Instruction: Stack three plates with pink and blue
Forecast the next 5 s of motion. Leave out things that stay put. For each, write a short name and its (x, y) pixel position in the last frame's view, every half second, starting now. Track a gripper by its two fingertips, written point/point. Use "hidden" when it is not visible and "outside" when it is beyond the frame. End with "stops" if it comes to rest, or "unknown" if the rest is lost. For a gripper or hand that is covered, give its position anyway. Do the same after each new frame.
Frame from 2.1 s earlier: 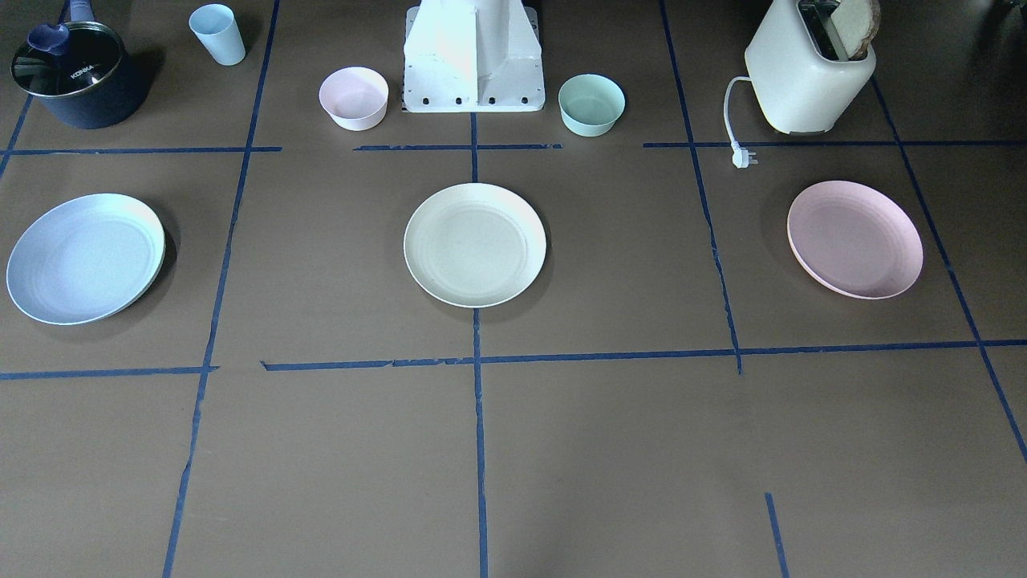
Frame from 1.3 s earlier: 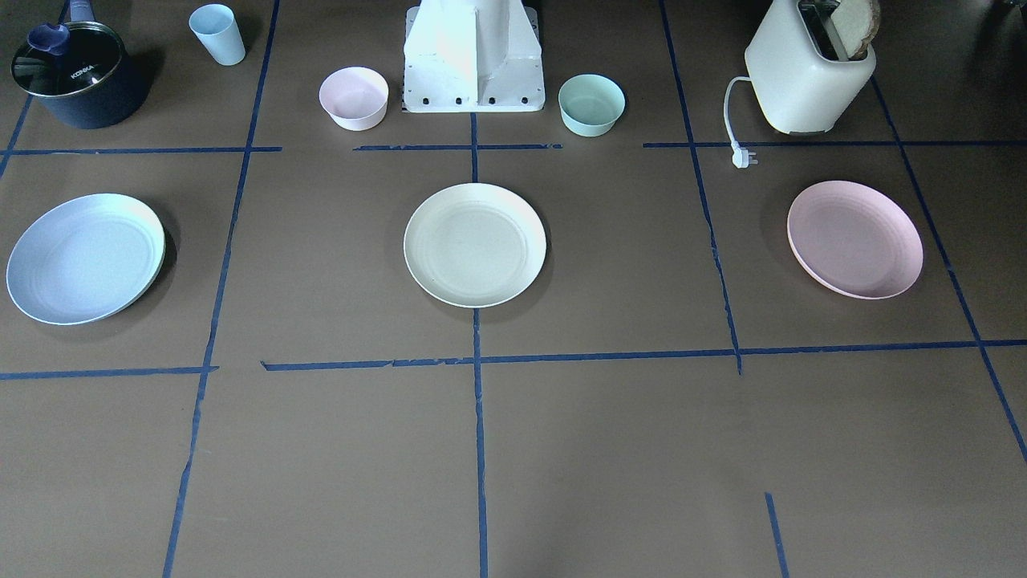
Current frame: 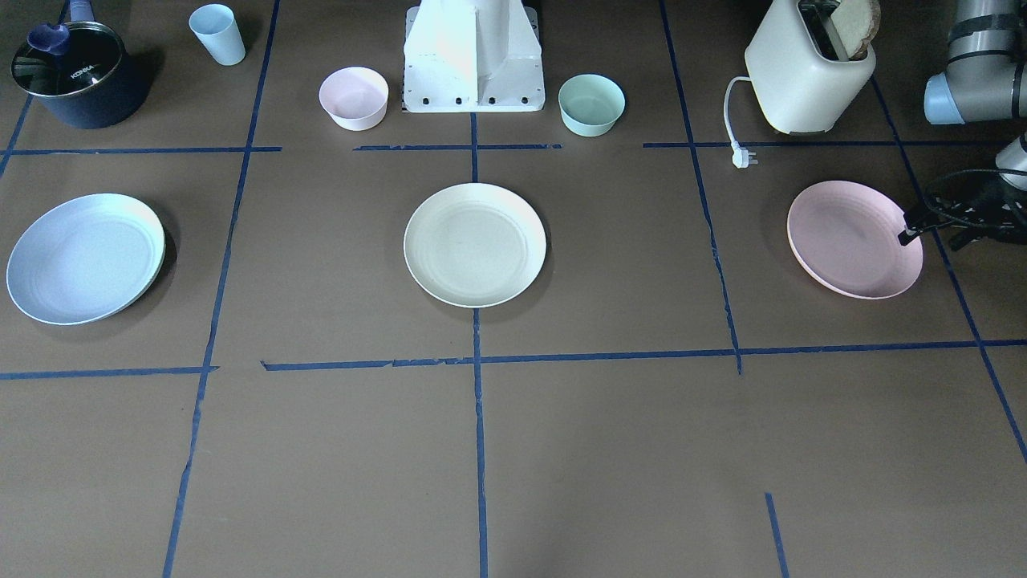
pink plate: (855, 239) (852, 240) (834, 241) (780, 241) (635, 232) (545, 229) (518, 233) (491, 238) (475, 241) stops
robot's left gripper: (949, 249)/(901, 244) (929, 251)/(904, 248) (898, 243)/(896, 242) (843, 243)/(842, 243) (699, 236)/(697, 236) (574, 210)/(573, 210) (545, 211)/(543, 211) (539, 224)/(537, 224) (561, 227)/(537, 228) (680, 235)/(622, 228) (933, 218)/(867, 203)

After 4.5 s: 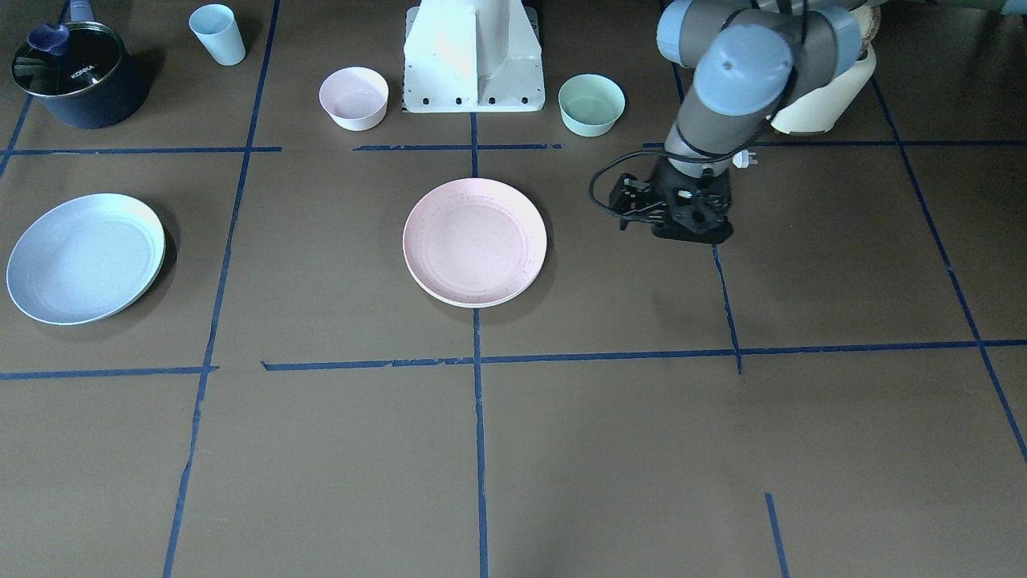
light blue plate: (85, 258) (85, 258) (85, 258) (85, 258) (85, 258) (85, 258) (121, 261) (160, 265) (244, 264) (394, 257) (445, 251)
robot's left gripper: (678, 235)/(620, 228) (931, 218)/(865, 204) outside outside outside stops
robot's right gripper: outside outside outside outside (48, 250)/outside (57, 253)/(23, 257) (48, 254)/(42, 255) (75, 252)/(72, 252) (179, 278)/(176, 278) (333, 266)/(330, 267) (411, 242)/(408, 243)

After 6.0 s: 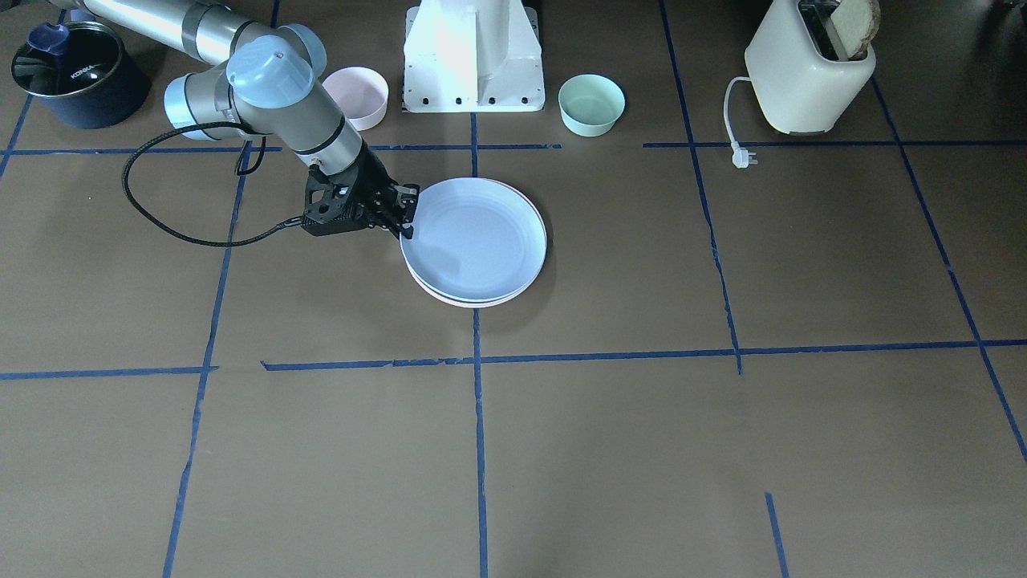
robot's right gripper: (412, 237)/(407, 238) (413, 235)/(374, 240) (297, 279)/(238, 288) (51, 284)/outside outside outside stops

